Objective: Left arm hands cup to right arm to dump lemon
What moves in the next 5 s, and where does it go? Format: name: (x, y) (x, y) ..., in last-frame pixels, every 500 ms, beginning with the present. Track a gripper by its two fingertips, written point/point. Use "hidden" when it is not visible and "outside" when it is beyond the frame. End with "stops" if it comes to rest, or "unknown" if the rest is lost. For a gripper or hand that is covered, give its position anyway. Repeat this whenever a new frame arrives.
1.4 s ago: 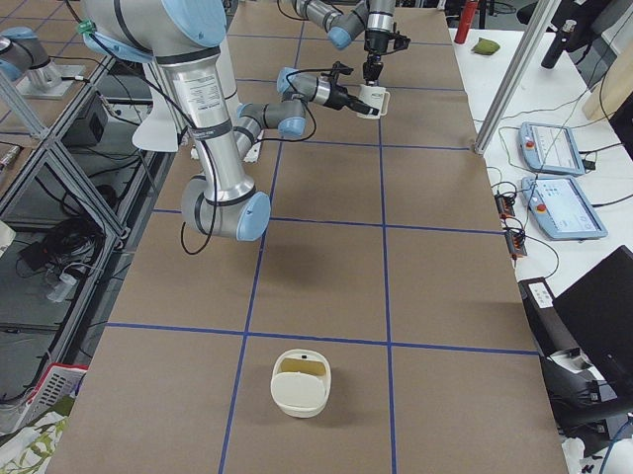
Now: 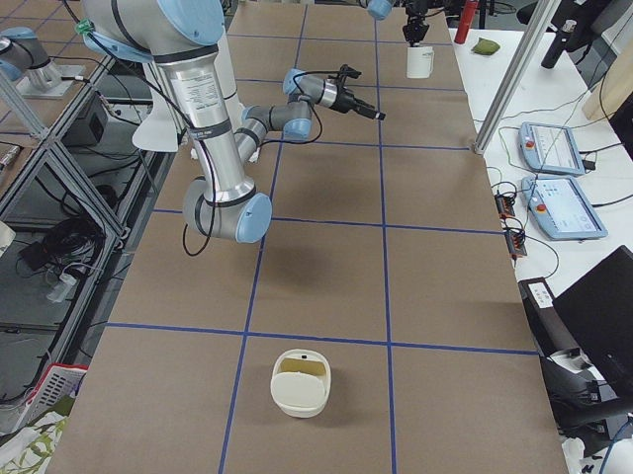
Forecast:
white mug: (420, 62) (418, 51) (416, 40) (406, 36) (387, 38) (368, 41) (357, 48) (352, 53) stops
robot's left gripper: (412, 58)/(412, 58) (424, 43)/(425, 43) (424, 31)/(424, 31) (397, 31)/(397, 32) (373, 34)/(372, 35) (361, 37)/(361, 37) (355, 43)/(355, 44) (350, 45)/(350, 47) (350, 31)/(349, 40) (368, 14)/(367, 25) outside/(373, 4)
robot's right gripper: (375, 111)/(385, 118) (393, 128)/(406, 139) (406, 160)/(420, 175) (412, 186)/(426, 208) (392, 205)/(404, 231) (373, 228)/(382, 255) (368, 232)/(376, 260) (368, 229)/(375, 257) (366, 234)/(373, 262) (366, 245)/(372, 275) (350, 272)/(354, 304)

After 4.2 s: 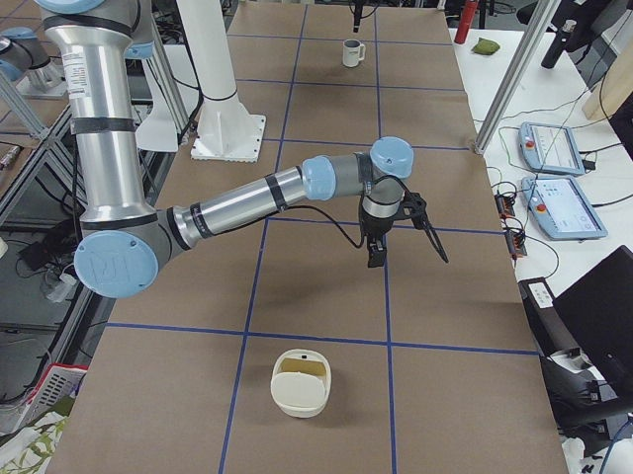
robot's left gripper: (355, 27)/(354, 37) (374, 5)/(372, 16) outside/(371, 0) outside outside/(363, 1) outside/(362, 2) outside/(362, 2) outside/(356, 1) stops
robot's right gripper: (365, 237)/(372, 266) (364, 252)/(370, 282) (340, 283)/(344, 316) (328, 310)/(331, 345) (333, 310)/(336, 346) (346, 297)/(347, 334) (348, 295)/(349, 331) (351, 294)/(352, 330) (354, 293)/(356, 329) (357, 295)/(359, 332) (368, 299)/(371, 336)

